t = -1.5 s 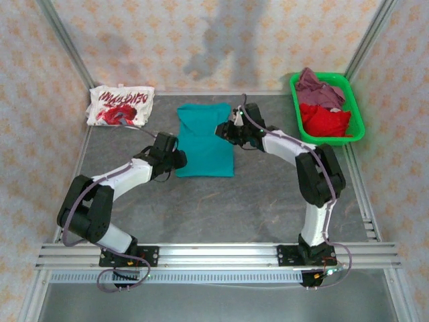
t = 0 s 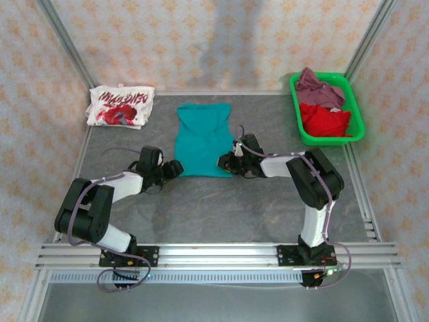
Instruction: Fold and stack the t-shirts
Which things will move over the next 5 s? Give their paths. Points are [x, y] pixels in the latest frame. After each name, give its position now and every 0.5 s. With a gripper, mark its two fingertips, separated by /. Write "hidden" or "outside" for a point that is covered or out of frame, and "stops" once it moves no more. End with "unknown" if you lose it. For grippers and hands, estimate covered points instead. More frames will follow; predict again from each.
teal t-shirt: [204, 140] [203, 140] [203, 140] [206, 140] [209, 140] [209, 143] [208, 145] [208, 145] [206, 143] [211, 163] [211, 163]
robot's left gripper: [172, 175]/[182, 169] [174, 174]/[183, 168] [175, 174]/[184, 168] [182, 169]/[184, 168] [192, 167]/[193, 167] [188, 172]/[188, 172] [187, 178]/[187, 178] [187, 177]/[187, 177] [187, 174]/[187, 174] [188, 192]/[188, 192] [181, 182]/[181, 182]
robot's right gripper: [218, 165]/[222, 167] [217, 164]/[220, 166] [217, 164]/[220, 166] [218, 164]/[221, 165] [222, 164]/[228, 166] [232, 176]/[239, 181] [231, 175]/[237, 180] [231, 174]/[236, 178] [235, 172]/[235, 172] [239, 194]/[239, 194] [239, 176]/[239, 176]

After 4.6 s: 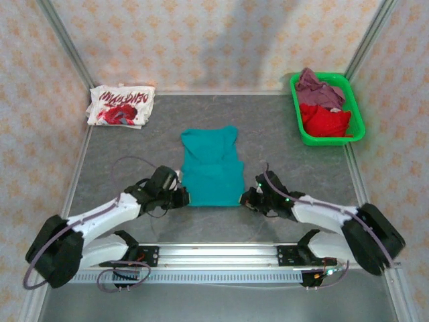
teal t-shirt: [212, 168] [210, 162] [209, 156] [207, 150] [208, 149] [210, 147] [210, 146] [210, 146] [210, 146] [210, 145] [202, 139]
robot's left gripper: [188, 199]/[188, 199] [178, 174]/[178, 174] [178, 147]/[178, 147] [179, 138]/[179, 138] [177, 112]/[186, 109] [190, 142]/[197, 141] [186, 154]/[193, 152] [173, 143]/[189, 137] [183, 151]/[200, 147] [189, 149]/[197, 147] [185, 143]/[186, 143]
robot's right gripper: [241, 201]/[241, 201] [238, 167]/[238, 167] [237, 144]/[237, 144] [236, 138]/[236, 138] [235, 109]/[240, 113] [216, 142]/[220, 144] [219, 152]/[222, 155] [229, 136]/[235, 140] [231, 144]/[237, 149] stops

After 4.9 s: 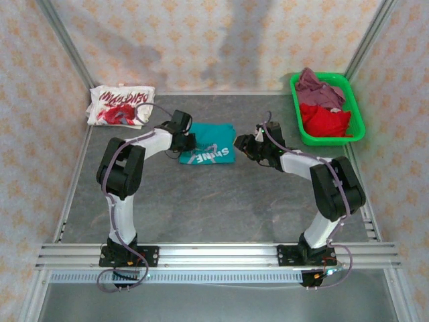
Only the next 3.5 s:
teal t-shirt: [207, 143] [182, 122] [147, 94] [135, 93] [126, 93] [125, 96] stops
robot's left gripper: [190, 145]/[190, 145] [168, 113]/[169, 113] [139, 83]/[139, 83] [123, 75]/[124, 75] [100, 90]/[114, 92] [81, 76]/[108, 73] [121, 153]/[145, 147] [123, 154]/[146, 150]
robot's right gripper: [235, 143]/[240, 148] [223, 144]/[232, 150] [220, 144]/[229, 149] [225, 151]/[237, 157] [225, 147]/[237, 153] [234, 131]/[252, 134] [287, 135]/[312, 143] [298, 147]/[321, 155]

